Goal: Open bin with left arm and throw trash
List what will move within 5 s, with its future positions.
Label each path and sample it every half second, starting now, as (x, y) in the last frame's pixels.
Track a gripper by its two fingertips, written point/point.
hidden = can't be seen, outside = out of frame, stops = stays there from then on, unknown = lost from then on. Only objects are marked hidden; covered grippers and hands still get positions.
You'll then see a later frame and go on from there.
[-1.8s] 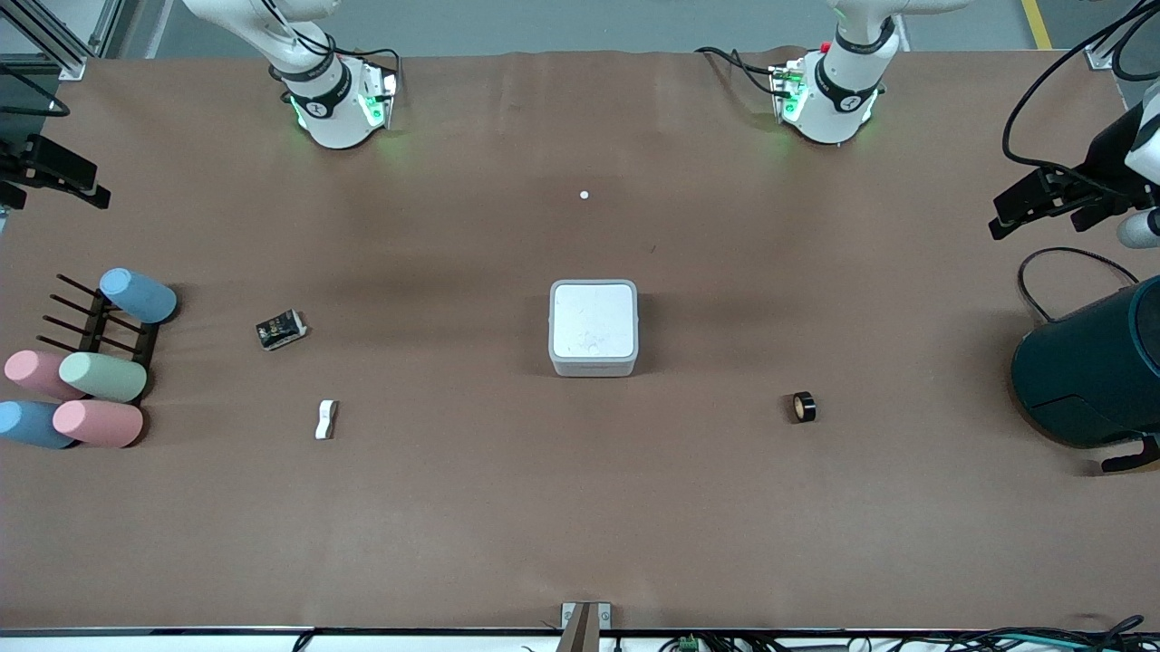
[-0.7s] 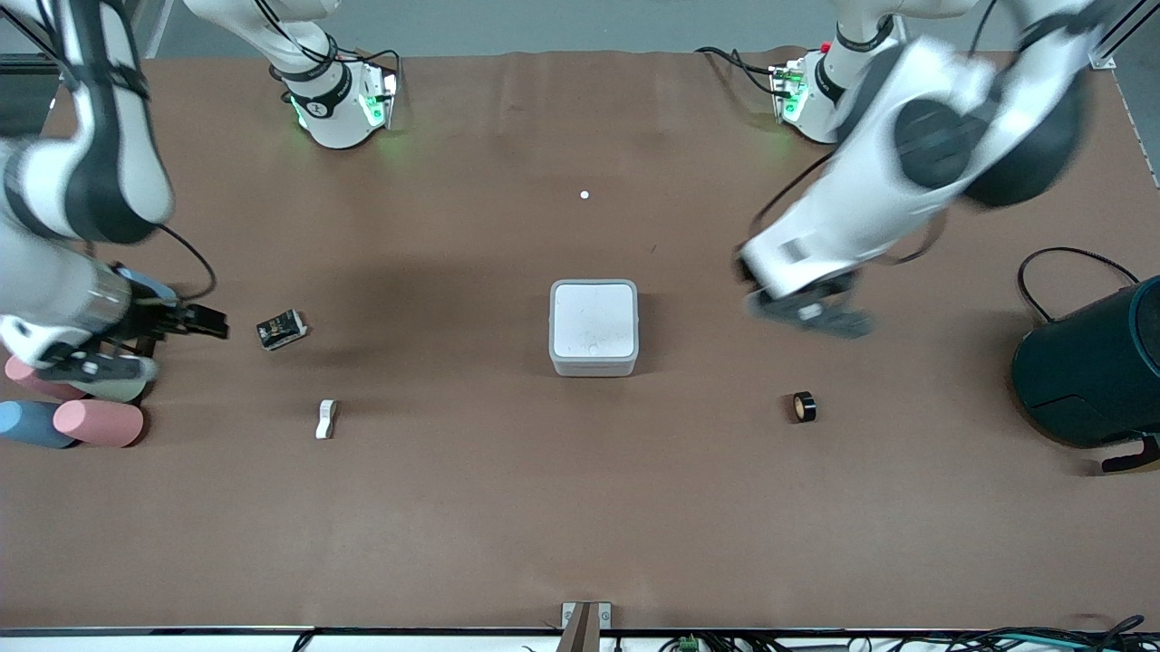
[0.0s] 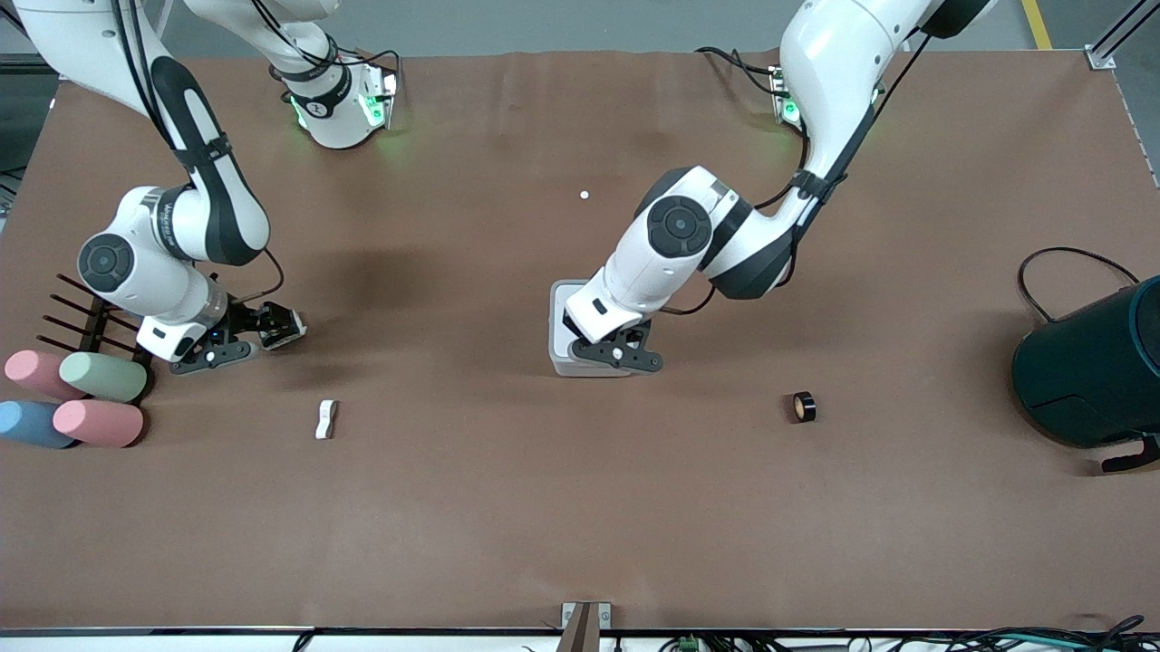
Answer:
black and white packet: (281, 330) (281, 330) (293, 337) (314, 348) (335, 360) (447, 358) (552, 337) (586, 327) stops
small black roll: (803, 406) (803, 406) (803, 406) (803, 406) (803, 406) (803, 406) (785, 407) (733, 393) (661, 358) (635, 342) (608, 330)
robot's left gripper: (588, 343)/(588, 343) (592, 349)/(593, 350) (652, 362)/(652, 363) (806, 417)/(836, 423) (781, 416)/(830, 426) (788, 410)/(825, 414) (794, 412)/(806, 413) (741, 409)/(754, 409) (666, 367)/(678, 366) (638, 350)/(650, 348) (620, 337)/(632, 335)
robot's right gripper: (237, 343)/(284, 330) (248, 341)/(293, 327) (258, 337)/(302, 323) (269, 335)/(298, 326) (291, 357)/(316, 354) (443, 357)/(470, 362) (560, 340)/(588, 342) (564, 335)/(591, 337) (558, 334)/(598, 336) (543, 325)/(590, 329) (514, 320)/(565, 324)

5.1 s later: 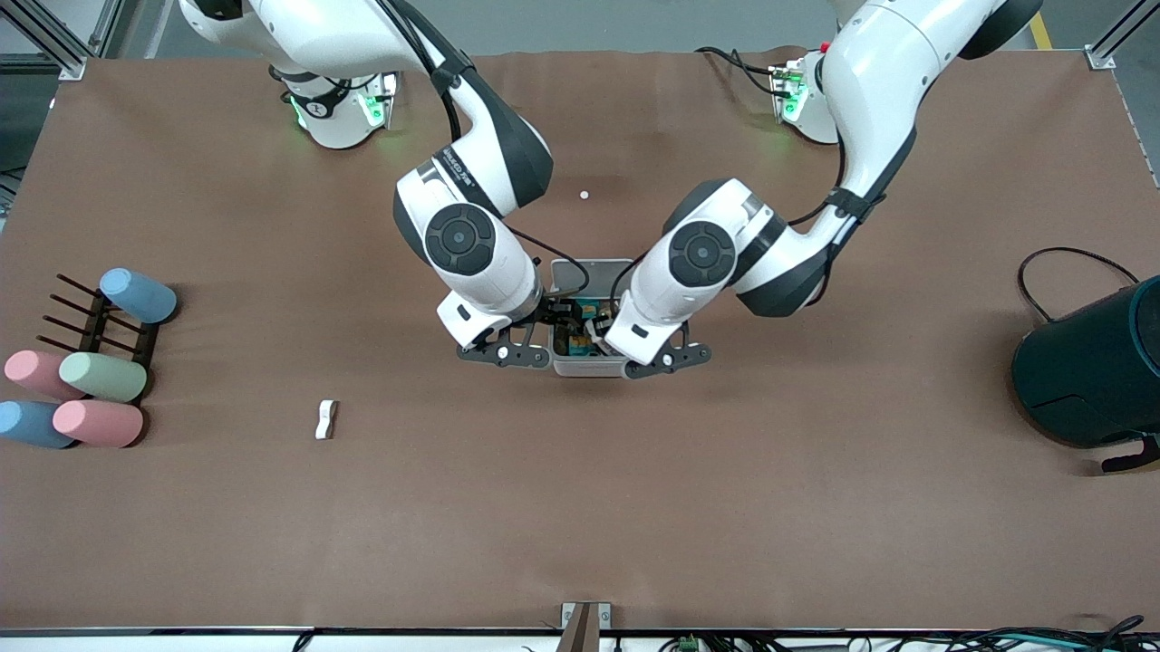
small black roll: (604, 328) (609, 329) (615, 330) (620, 331) stops
small white wrapper: (326, 418) (326, 418) (326, 418) (326, 418) (326, 419) (328, 422) (344, 430) (464, 384) (550, 334) (560, 325) (562, 318)
robot's left gripper: (616, 334)/(627, 332) (600, 336)/(639, 328) (600, 339)/(650, 327) (618, 341)/(667, 331) (621, 352)/(670, 341) (664, 366)/(717, 349) (822, 372)/(884, 359) (944, 278)/(1022, 276) (981, 235)/(1063, 231) (962, 242)/(1042, 241) (960, 241)/(1038, 241)
robot's right gripper: (515, 319)/(566, 323) (415, 357)/(464, 368) (310, 382)/(355, 389) (298, 390)/(345, 395) (297, 408)/(342, 415) (324, 417)/(344, 420) (343, 427)/(353, 429) (462, 384)/(472, 389) (559, 316)/(569, 321) (567, 304)/(576, 308) (560, 293)/(592, 307)

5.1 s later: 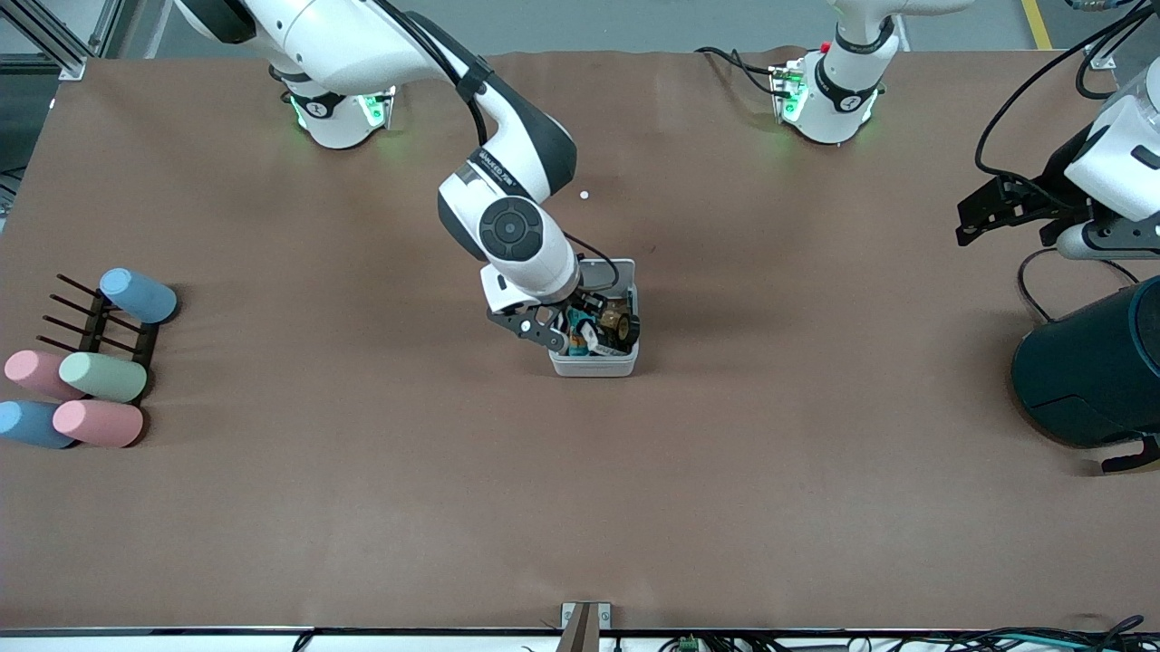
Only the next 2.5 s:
robot's left gripper: (960, 241)/(1038, 241) (962, 241)/(1040, 241) (963, 241)/(1041, 241) (977, 244)/(1054, 242) stops
robot's right gripper: (558, 294)/(591, 309) (475, 315)/(509, 336) (278, 291)/(321, 306) (120, 210)/(184, 211) (100, 185)/(172, 186) (94, 183)/(166, 185)

